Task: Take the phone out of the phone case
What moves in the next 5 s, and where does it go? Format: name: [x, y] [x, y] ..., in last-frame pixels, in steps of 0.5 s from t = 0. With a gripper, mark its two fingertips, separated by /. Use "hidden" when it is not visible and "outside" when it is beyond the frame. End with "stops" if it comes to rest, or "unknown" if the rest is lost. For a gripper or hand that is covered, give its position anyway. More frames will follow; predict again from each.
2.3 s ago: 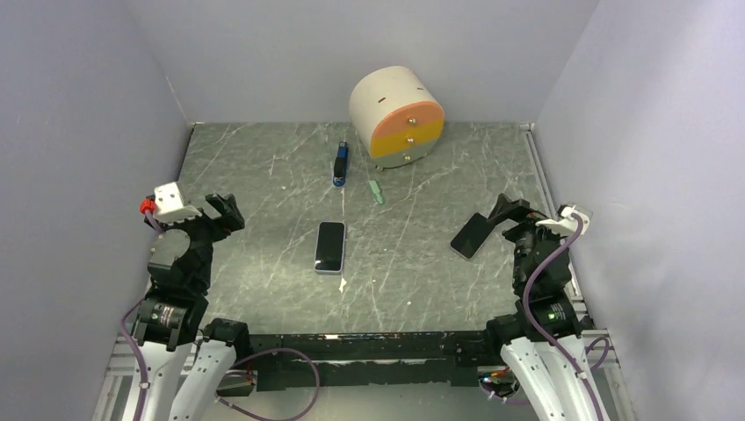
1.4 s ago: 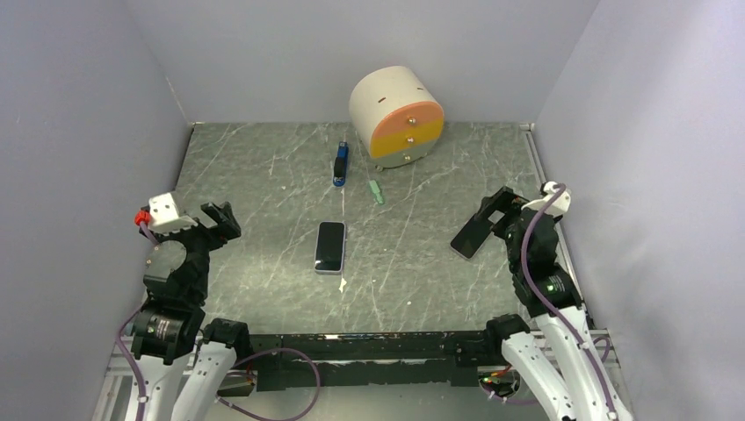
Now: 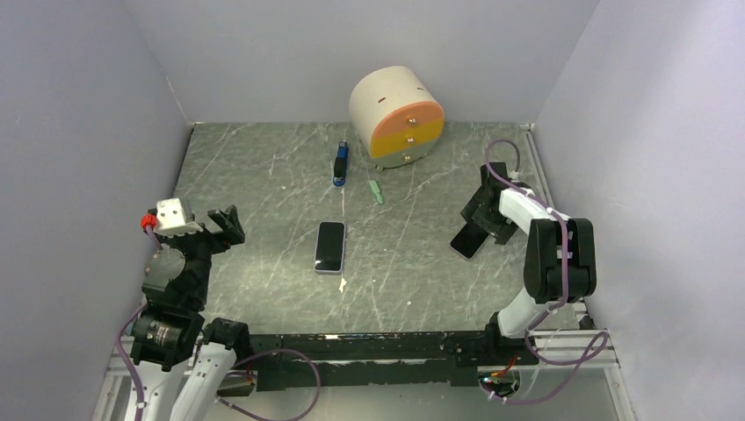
black smartphone: [473, 235] [472, 235] [471, 235] [465, 234] [449, 233] [422, 232] [401, 234] [389, 238] [384, 241] [382, 236] [367, 225]
clear phone case: [473, 235] [472, 235] [471, 235] [465, 234] [449, 233] [422, 232] [401, 234] [389, 238] [384, 241] [382, 236] [367, 225]
robot's left gripper: [193, 213]/[233, 205] [195, 212]/[234, 204] [195, 212]/[234, 205] [201, 210]/[240, 204] [232, 204]/[267, 202] [277, 205]/[304, 199] [316, 209]/[339, 201] [350, 215]/[369, 208] [366, 228]/[381, 222] [380, 221]/[381, 221] [356, 206]/[358, 206]
robot's right gripper: [471, 222]/[496, 241] [466, 221]/[493, 239] [462, 220]/[489, 237] [461, 223]/[485, 237] [441, 222]/[463, 232] [411, 224]/[432, 229] [389, 229]/[408, 226] [375, 242]/[392, 233] [373, 241]/[390, 229] [373, 238]/[390, 226] [374, 220]/[396, 202]

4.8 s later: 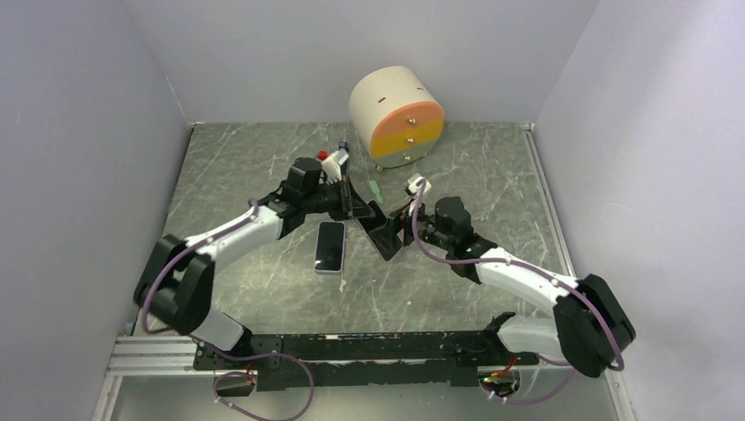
black smartphone: [380, 230] [352, 219] [345, 202] [345, 197] [350, 196] [351, 194] [350, 192] [352, 191] [350, 190] [345, 200] [332, 208]
clear phone case: [380, 230] [352, 219] [345, 202] [345, 197] [350, 196] [351, 194] [350, 192] [352, 191] [350, 190] [345, 200] [332, 208]
robot's left gripper: [372, 213]/[373, 213] [340, 206]/[342, 206] [327, 192]/[329, 192] [326, 188]/[328, 188] [332, 185]/[333, 185] [331, 183]/[332, 183] [331, 182]/[332, 181] [332, 180]/[333, 180] [333, 179]/[333, 179] [330, 185]/[330, 185] [323, 189]/[324, 190]
robot's right gripper: [370, 231]/[389, 215] [378, 226]/[399, 208] [370, 236]/[388, 216] [370, 218]/[377, 201] [372, 223]/[371, 209] [372, 221]/[372, 214] [370, 219]/[370, 213] [371, 219]/[371, 213] [368, 221]/[368, 216] [370, 218]/[370, 211] [368, 231]/[370, 207]

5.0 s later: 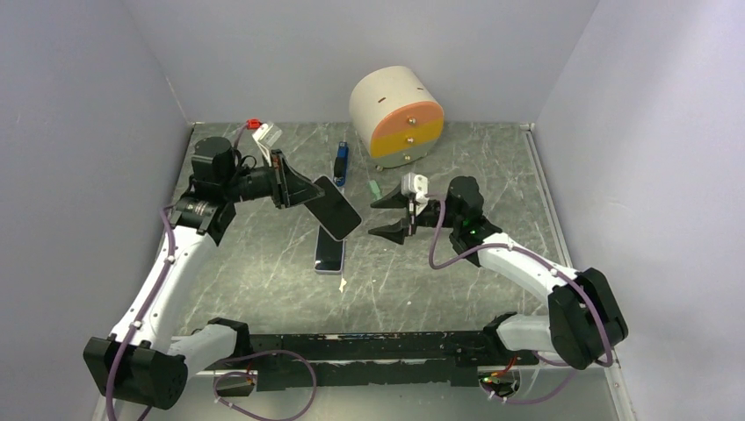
black smartphone: [332, 208] [325, 217] [324, 221] [319, 220] [315, 224] [313, 229] [313, 230] [316, 231] [319, 232] stops
clear phone case: [332, 208] [325, 217] [324, 221] [319, 220] [315, 224] [313, 229] [313, 230] [316, 231] [319, 232] stops
robot's left gripper: [323, 190]/[324, 191] [320, 199]/[321, 201] [319, 204]/[320, 206] [318, 203]/[319, 205] [319, 201]/[320, 203] [314, 209]/[315, 212] [316, 210]/[316, 212] [317, 210]/[318, 212] [321, 205]/[321, 207] [325, 211]/[325, 212] [317, 203]/[319, 204]
robot's right gripper: [368, 231]/[370, 207] [353, 240]/[349, 215] [347, 244]/[342, 228] [342, 242]/[340, 236] [334, 244]/[333, 242] [338, 255]/[331, 236] [335, 257]/[329, 240] [334, 252]/[331, 243] [339, 246]/[337, 241] [330, 228]/[330, 228] [355, 221]/[356, 204]

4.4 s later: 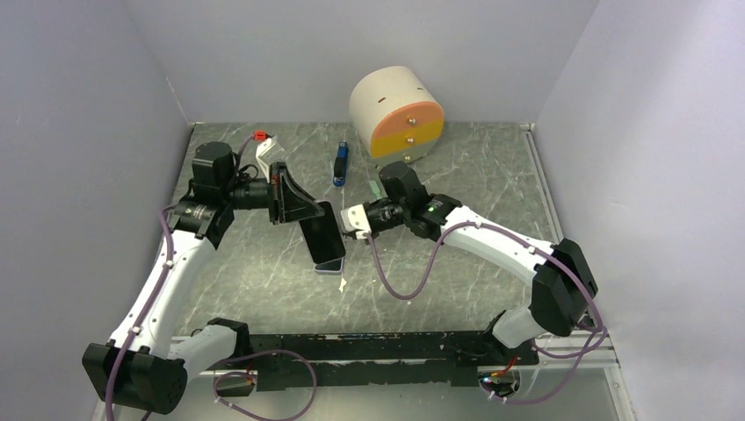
black smartphone: [321, 233] [323, 230] [324, 226] [326, 227] [327, 227] [327, 226] [328, 224] stops
clear phone case: [321, 233] [323, 230] [324, 226] [326, 227] [327, 227] [327, 226] [328, 224] stops
robot's left gripper: [324, 208]/[324, 210] [319, 203]/[320, 205] [321, 202]/[322, 203] [324, 204]/[325, 205] [325, 203]/[325, 205] [325, 202]/[325, 203] [325, 201]/[325, 203] [325, 198]/[326, 199] [328, 198]/[329, 199] [330, 195]/[331, 197] [335, 198]/[336, 200]
robot's right gripper: [333, 234]/[333, 233] [351, 220]/[351, 206] [357, 234]/[354, 215] [355, 243]/[350, 226] [354, 246]/[349, 231] [353, 247]/[348, 232] [353, 248]/[347, 233] [351, 243]/[348, 235] [353, 242]/[350, 234] [353, 238]/[350, 231] [348, 231]/[346, 225]

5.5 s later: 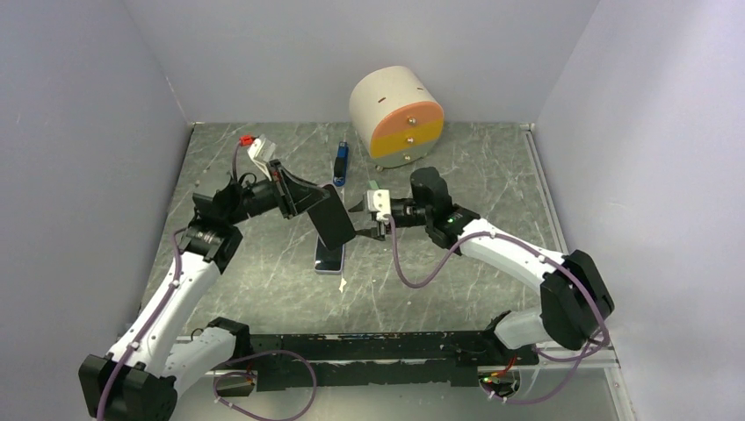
black smartphone: [331, 216] [331, 217] [328, 206] [329, 199] [330, 196] [333, 192] [339, 194] [345, 200] [351, 200] [356, 194] [357, 186]
clear phone case: [331, 216] [331, 217] [328, 206] [329, 199] [330, 196] [333, 192] [339, 194] [345, 200] [351, 200] [356, 194] [357, 186]
robot's left gripper: [328, 191]/[329, 192] [319, 193]/[320, 194] [310, 184]/[311, 184] [309, 178]/[310, 178] [310, 175]/[310, 175] [309, 171]/[310, 171] [319, 174]/[320, 174] [328, 177]/[329, 178] [334, 186]/[338, 187] [331, 195]/[338, 197] [348, 201]/[353, 204]
robot's right gripper: [349, 233]/[348, 212] [368, 209]/[382, 183] [366, 215]/[375, 207] [357, 215]/[360, 211] [354, 213]/[356, 209] [354, 208]/[355, 205] [351, 202]/[351, 198] [352, 200]/[352, 199] [359, 201]/[359, 201] [366, 194]/[366, 194] [368, 188]/[368, 188]

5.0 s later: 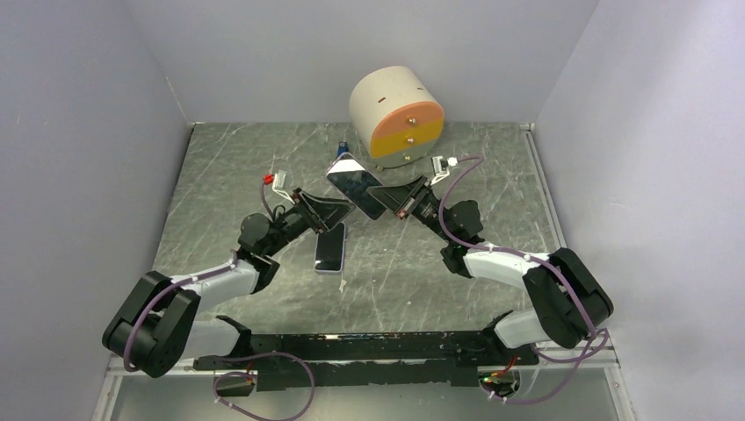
black smartphone: [357, 186] [357, 185] [357, 186] [357, 185] [357, 185] [357, 185] [358, 192] [373, 209] [380, 219] [383, 219] [386, 220]
clear phone case: [357, 186] [357, 185] [357, 186] [357, 185] [357, 185] [356, 184] [341, 178] [295, 172] [269, 177] [264, 183] [260, 189]
robot's left gripper: [348, 201]/[354, 204] [355, 198]/[358, 200] [353, 201]/[356, 203] [350, 206]/[355, 209] [355, 203]/[360, 207] [358, 192]/[360, 193] [348, 183]/[348, 183] [294, 172]/[295, 172] [265, 194]/[266, 193] [260, 189]/[260, 187] [256, 199]/[258, 183]
robot's right gripper: [368, 188]/[368, 188] [367, 188]/[368, 188] [367, 189]/[367, 189] [368, 187]/[368, 187] [367, 187]/[368, 187] [367, 187]/[367, 187] [369, 193]/[369, 193] [386, 207]/[386, 207] [389, 222]/[389, 222] [392, 222]/[393, 222] [394, 220]/[395, 219]

